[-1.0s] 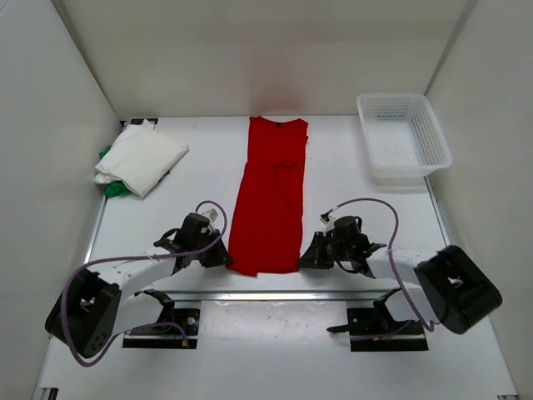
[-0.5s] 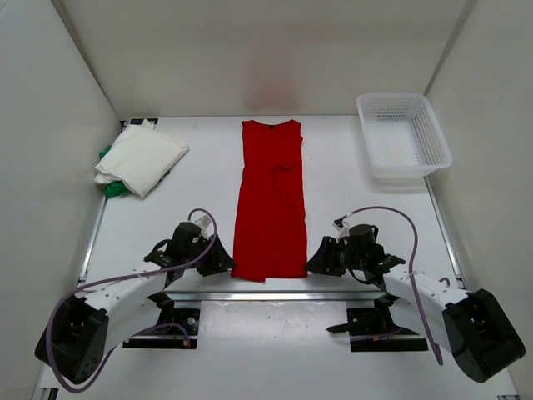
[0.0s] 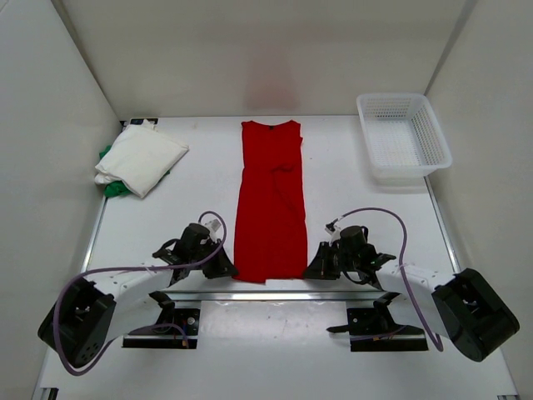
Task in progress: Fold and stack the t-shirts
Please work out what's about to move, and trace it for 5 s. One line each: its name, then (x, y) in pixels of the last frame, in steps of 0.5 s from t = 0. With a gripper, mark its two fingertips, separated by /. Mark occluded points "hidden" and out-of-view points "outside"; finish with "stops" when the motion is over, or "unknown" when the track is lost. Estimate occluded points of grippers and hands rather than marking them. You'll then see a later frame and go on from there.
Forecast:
red t-shirt: (271, 202) (270, 192) (272, 177) stops
robot's left gripper: (237, 273)/(238, 272) (242, 234)/(242, 234) (245, 187)/(245, 187) (243, 184)/(243, 184) (239, 177)/(246, 172) (254, 201)/(257, 199) (250, 217)/(253, 215) (241, 213)/(247, 210) (230, 223)/(238, 218) (231, 223)/(239, 218) (235, 221)/(241, 216)
robot's right gripper: (302, 276)/(303, 276) (305, 234)/(305, 234) (309, 187)/(309, 187) (304, 178)/(304, 178) (306, 178)/(310, 179) (278, 183)/(278, 183) (274, 186)/(274, 186) (288, 164)/(288, 164) (303, 215)/(303, 215) (298, 203)/(298, 203) (302, 211)/(303, 212)

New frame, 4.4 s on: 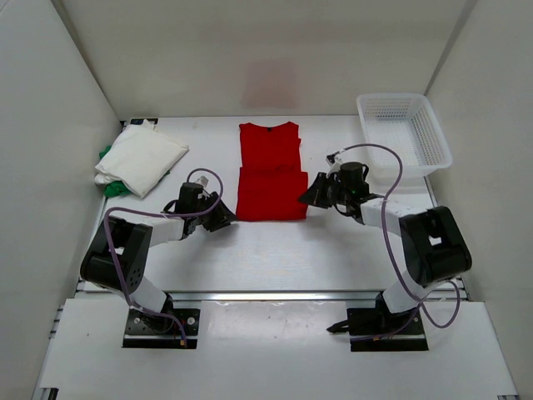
red t-shirt: (272, 174) (273, 175) (274, 176) (274, 177) (275, 182) (278, 188) (283, 190) (281, 173) (278, 170) (278, 170) (295, 161)
robot's left gripper: (230, 223)/(238, 217) (234, 221)/(241, 216) (237, 221)/(242, 217) (239, 221)/(244, 218) (243, 222)/(243, 222) (238, 255)/(238, 255) (248, 185)/(248, 185) (242, 158)/(242, 158) (218, 171)/(235, 156) (240, 189)/(256, 177) (268, 172)/(268, 172)
robot's right gripper: (298, 199)/(298, 199) (301, 213)/(302, 213) (301, 222)/(302, 223) (307, 221)/(312, 224) (304, 222)/(304, 222) (300, 267)/(300, 267) (311, 180)/(311, 180) (304, 140)/(304, 140) (297, 125)/(303, 127) (306, 117)/(317, 115) (329, 185)/(338, 186)

